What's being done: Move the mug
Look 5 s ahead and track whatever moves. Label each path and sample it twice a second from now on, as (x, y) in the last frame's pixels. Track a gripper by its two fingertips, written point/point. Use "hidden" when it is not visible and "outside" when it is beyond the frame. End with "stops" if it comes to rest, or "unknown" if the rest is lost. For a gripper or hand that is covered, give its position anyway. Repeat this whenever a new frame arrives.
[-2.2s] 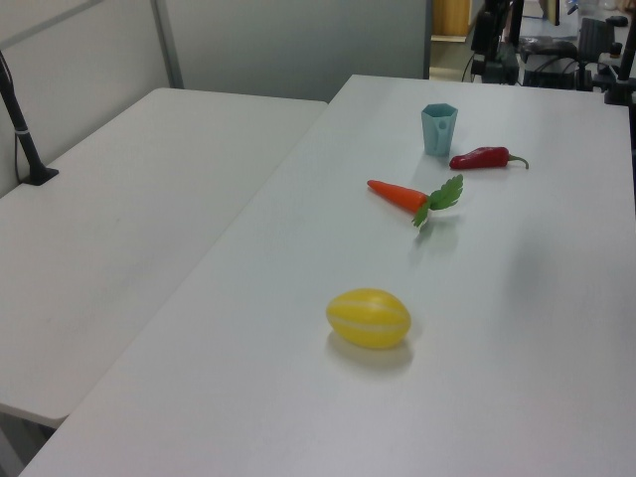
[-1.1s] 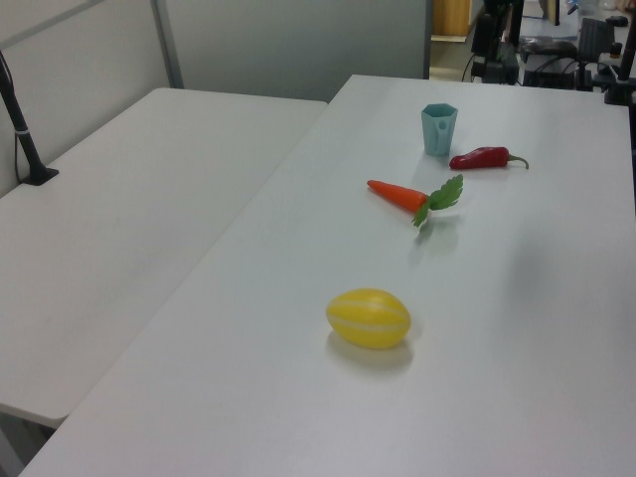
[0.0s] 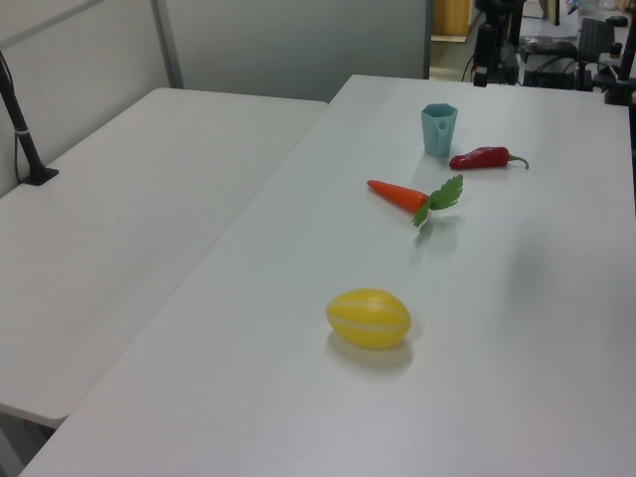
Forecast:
teal hexagonal mug: (439, 130) (439, 130) (439, 130) (439, 130) (439, 130) (439, 130) (439, 130) (439, 130) (439, 130) (437, 129) (434, 118)
black two-finger gripper: (480, 84)/(485, 73) (466, 81)/(490, 72) (435, 73)/(476, 72) (429, 83)/(460, 84) (427, 107)/(454, 108) (429, 122)/(456, 122) (431, 134)/(458, 133) (430, 144)/(456, 142) (432, 148)/(454, 146) (437, 147)/(449, 146) (436, 138)/(445, 137)

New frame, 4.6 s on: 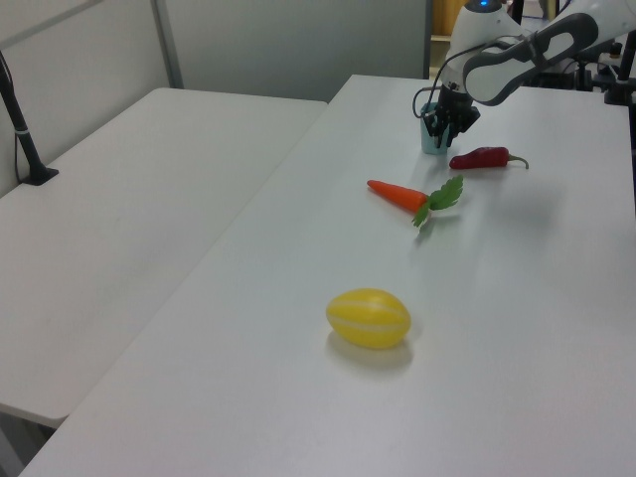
teal hexagonal mug: (436, 129) (433, 115) (428, 72) (434, 41) (450, 69) (473, 134) (481, 180) (486, 208) (488, 214) stops
black two-finger gripper: (438, 147)/(448, 146) (436, 135)/(445, 134) (433, 92)/(443, 92) (445, 60)/(456, 60) (472, 82)/(481, 79) (504, 141)/(506, 137) (512, 188)/(514, 183) (516, 218)/(518, 212) (517, 223)/(519, 213) (511, 189)/(513, 174) (515, 100)/(517, 88)

